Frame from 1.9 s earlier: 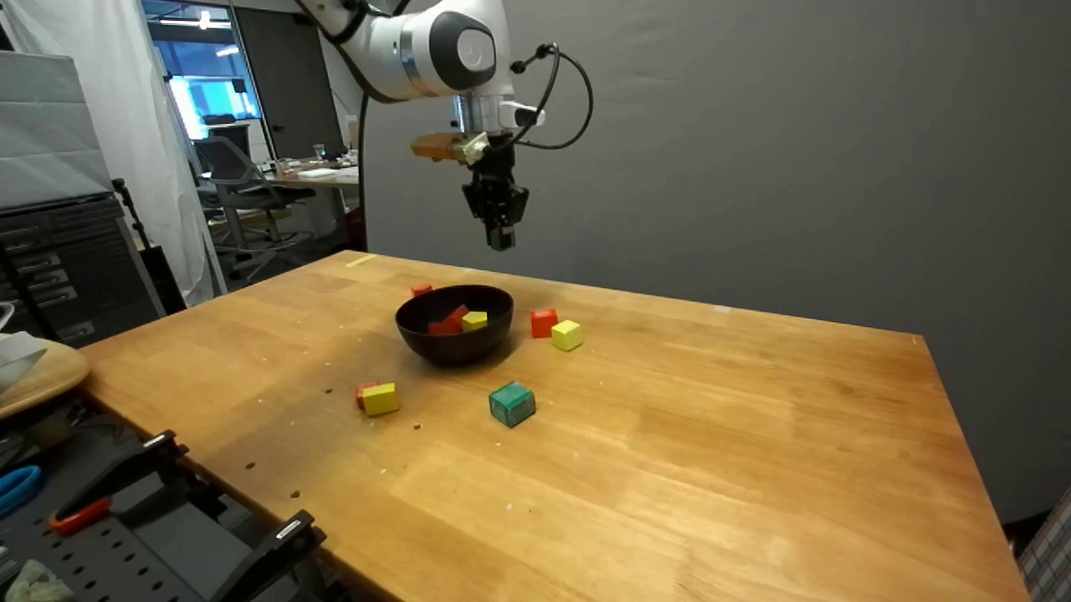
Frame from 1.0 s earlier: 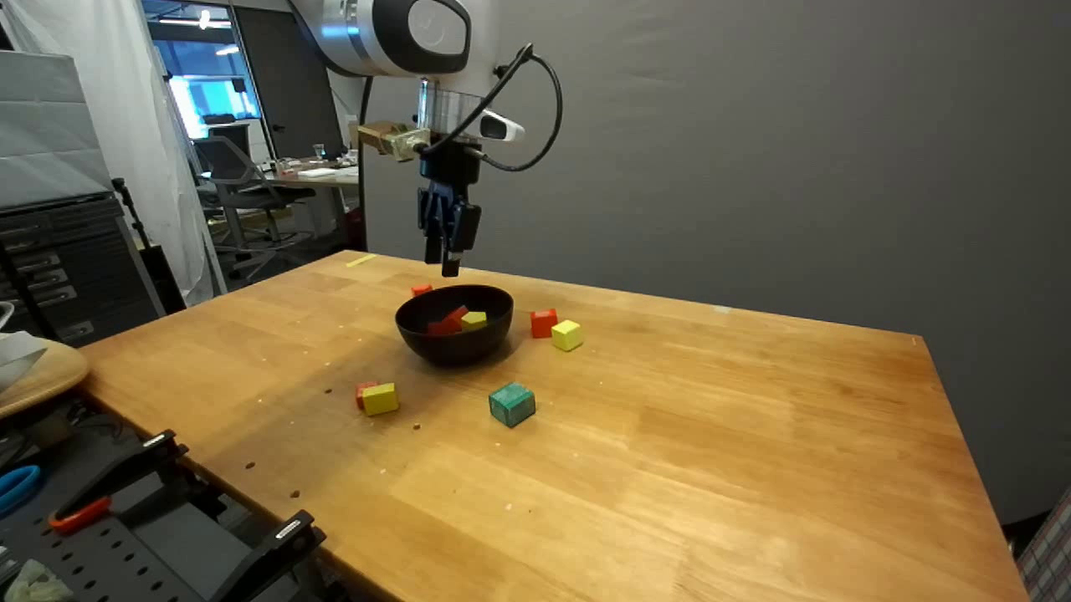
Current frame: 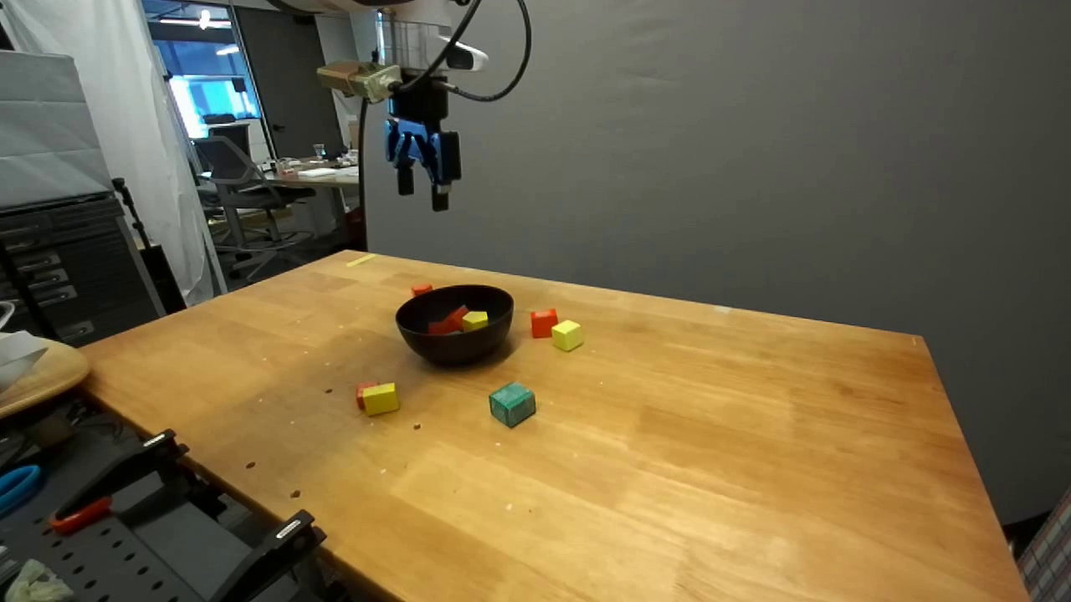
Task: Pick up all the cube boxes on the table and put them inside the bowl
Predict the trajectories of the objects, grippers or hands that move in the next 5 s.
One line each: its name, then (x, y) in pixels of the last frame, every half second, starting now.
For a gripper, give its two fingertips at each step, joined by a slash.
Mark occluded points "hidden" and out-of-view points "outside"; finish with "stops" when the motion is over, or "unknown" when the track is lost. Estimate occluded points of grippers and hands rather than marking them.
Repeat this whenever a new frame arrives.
gripper: (441, 210)/(408, 196) (431, 233)/(393, 222) (431, 264)/(392, 258) (449, 282)/(411, 279) (453, 289)/(416, 287) (441, 297)/(421, 295) (437, 290)/(421, 289) (435, 257)/(418, 255) (445, 301)/(431, 293) (453, 299)/(424, 280) (484, 231)/(454, 211)

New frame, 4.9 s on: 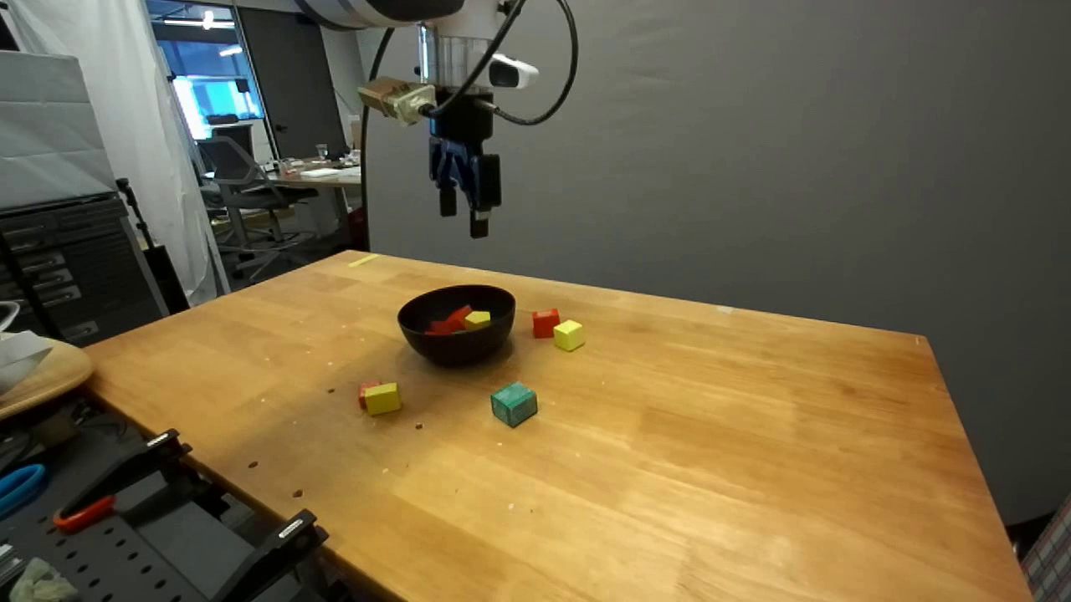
pale yellow cube: (567, 334) (567, 334) (567, 334) (568, 335) (570, 336) (571, 332) (569, 278) (500, 221) (472, 306) (447, 313) (432, 318)
gripper: (478, 237)/(448, 218) (503, 240)/(474, 222) (577, 288)/(549, 268) (584, 322)/(556, 299) (581, 346)/(562, 329) (577, 349)/(559, 334) (571, 282)/(559, 275) (500, 220)/(488, 215) (476, 284)/(461, 275) (510, 258)/(478, 241) (537, 256)/(504, 239)

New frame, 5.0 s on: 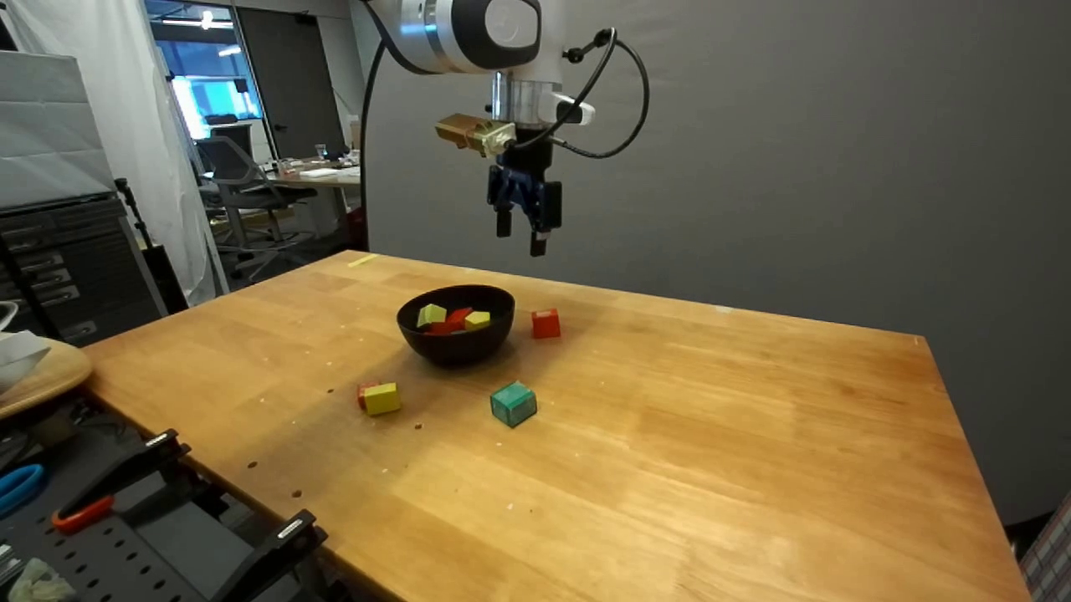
red cube: (546, 323) (546, 323) (546, 323) (546, 323) (546, 323) (510, 286) (475, 249) (446, 229) (444, 279) (442, 319) (442, 319)
gripper: (537, 256)/(504, 239) (544, 289)/(519, 270) (556, 300)/(538, 280) (555, 308)/(539, 288) (546, 333)/(537, 319) (551, 332)/(545, 322) (525, 244)/(516, 236) (437, 240)/(431, 231) (446, 287)/(441, 276) (470, 286)/(462, 269) (462, 292)/(454, 271)

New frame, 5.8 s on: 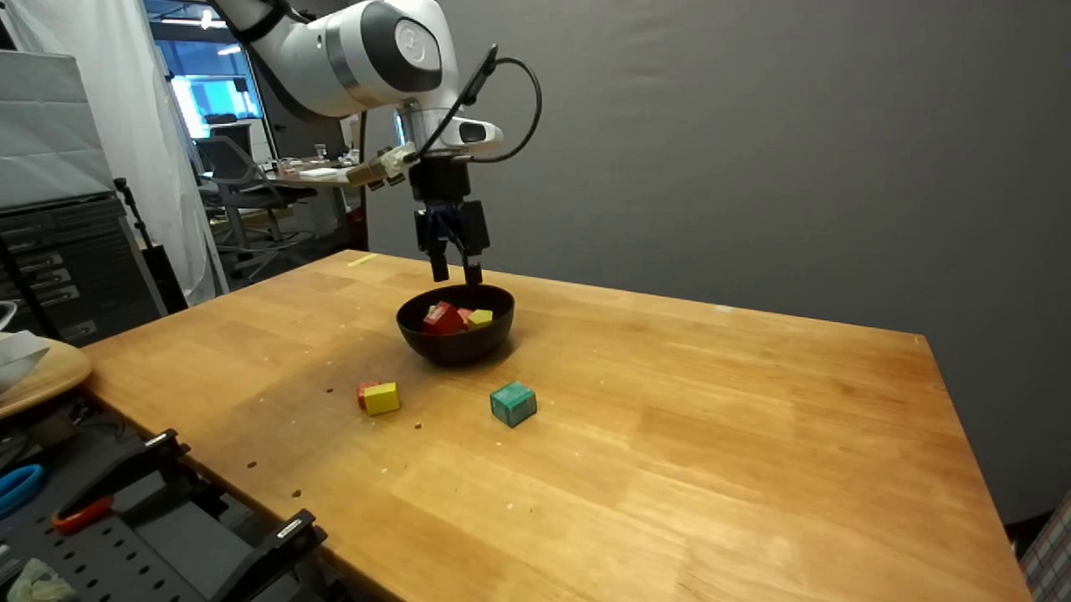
teal cube: (512, 403) (512, 403) (512, 403) (512, 403) (512, 403) (507, 420) (496, 424) (480, 404) (457, 313) (464, 289) (479, 316)
gripper: (474, 285)/(443, 283) (500, 256)/(456, 265) (516, 304)/(475, 308) (581, 372)/(526, 359) (576, 415)/(518, 401) (567, 437)/(500, 421) (527, 443)/(478, 431) (501, 439)/(459, 428) (474, 300)/(441, 300) (483, 306)/(455, 301) (501, 299)/(459, 293)

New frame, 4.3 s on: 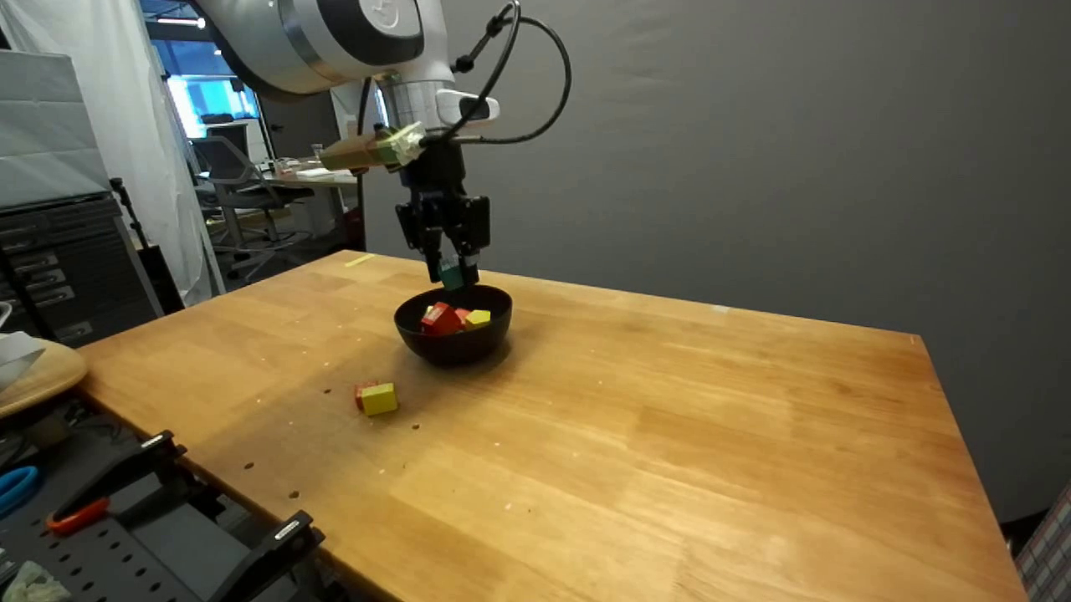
teal cube: (453, 273) (475, 307) (480, 323) stops
yellow rectangular block: (380, 398) (380, 398) (380, 398) (380, 398) (379, 398) (375, 398) (380, 378) (429, 307) (446, 273) (467, 285) (479, 303)
gripper: (472, 283)/(442, 281) (497, 315)/(463, 309) (483, 284)/(439, 282) (408, 327)/(360, 324) (399, 400)/(356, 382) (387, 409)/(370, 397) (393, 388)/(381, 380) (438, 300)/(426, 294) (484, 293)/(472, 289) (472, 255)/(454, 253) (460, 254)/(428, 259)

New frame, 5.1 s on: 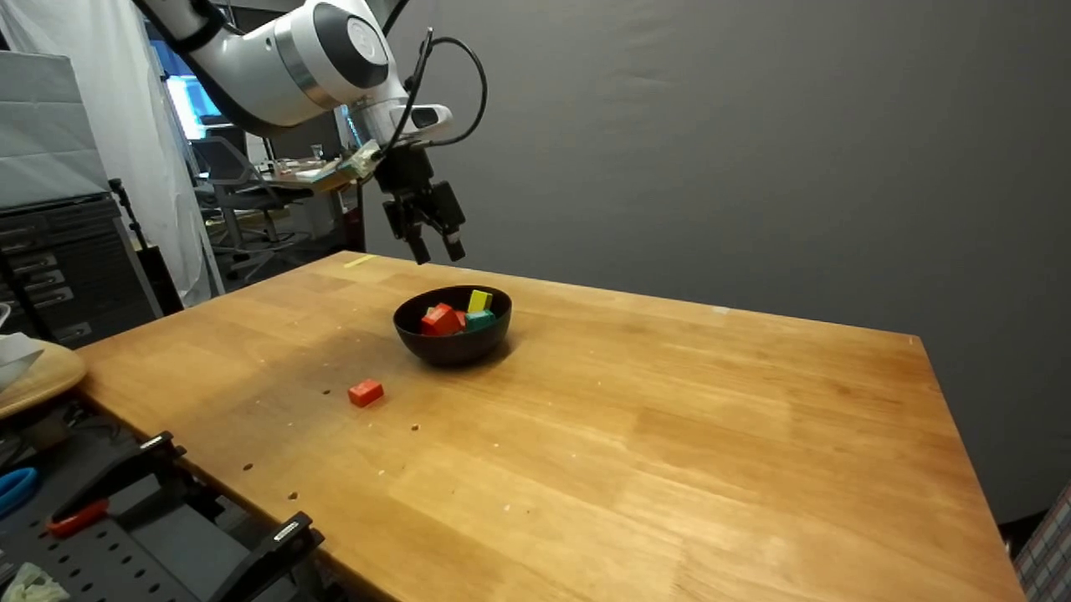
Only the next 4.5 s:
gripper: (461, 257)/(428, 262) (429, 279)/(399, 277) (392, 294)/(367, 287) (448, 331)/(404, 340) (443, 331)/(396, 338) (391, 337)/(337, 333) (365, 382)/(311, 376) (368, 383)/(317, 375) (383, 378)/(337, 369) (378, 390)/(360, 386)

